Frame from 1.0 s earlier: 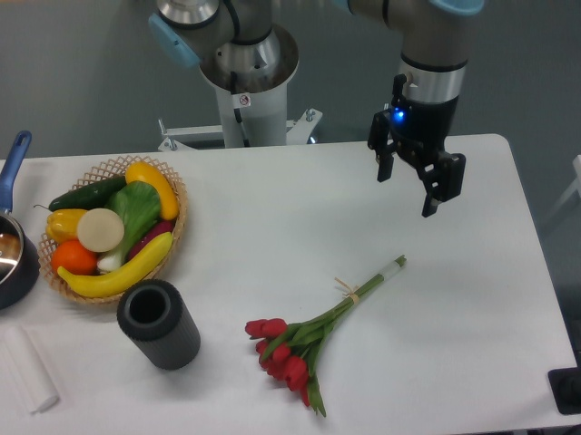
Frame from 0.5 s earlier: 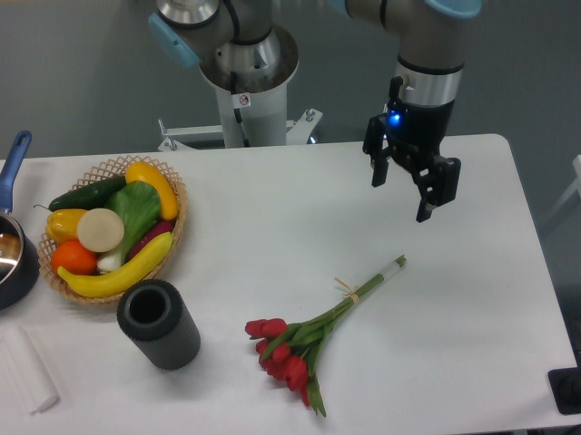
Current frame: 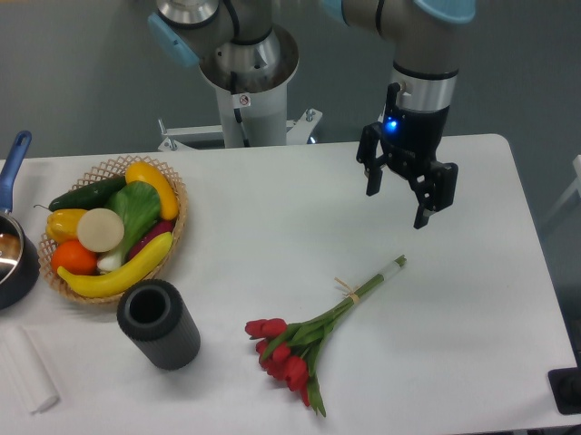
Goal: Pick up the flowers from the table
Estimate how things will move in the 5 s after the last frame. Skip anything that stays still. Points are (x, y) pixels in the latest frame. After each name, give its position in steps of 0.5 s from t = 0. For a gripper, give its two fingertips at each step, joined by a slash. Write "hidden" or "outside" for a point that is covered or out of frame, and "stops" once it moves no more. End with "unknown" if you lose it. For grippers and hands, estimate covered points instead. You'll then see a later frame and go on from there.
gripper: (417, 225)/(373, 195) (401, 255)/(351, 227) (377, 300)/(323, 274) (374, 324)/(319, 301) (360, 330)/(313, 303) (343, 329)/(303, 299) (346, 344)/(308, 313) (337, 345)/(301, 314) (333, 345)/(299, 315) (325, 339)/(305, 322) (328, 337)/(315, 326)

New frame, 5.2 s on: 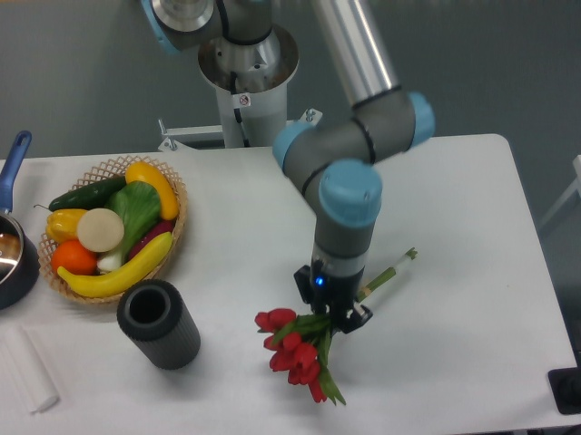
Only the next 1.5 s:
bouquet of red tulips: (327, 324) (337, 307) (358, 286) (368, 272)
gripper: (335, 332)/(320, 320) (353, 310)/(331, 300) (364, 301)/(337, 289) (366, 294)/(339, 281)

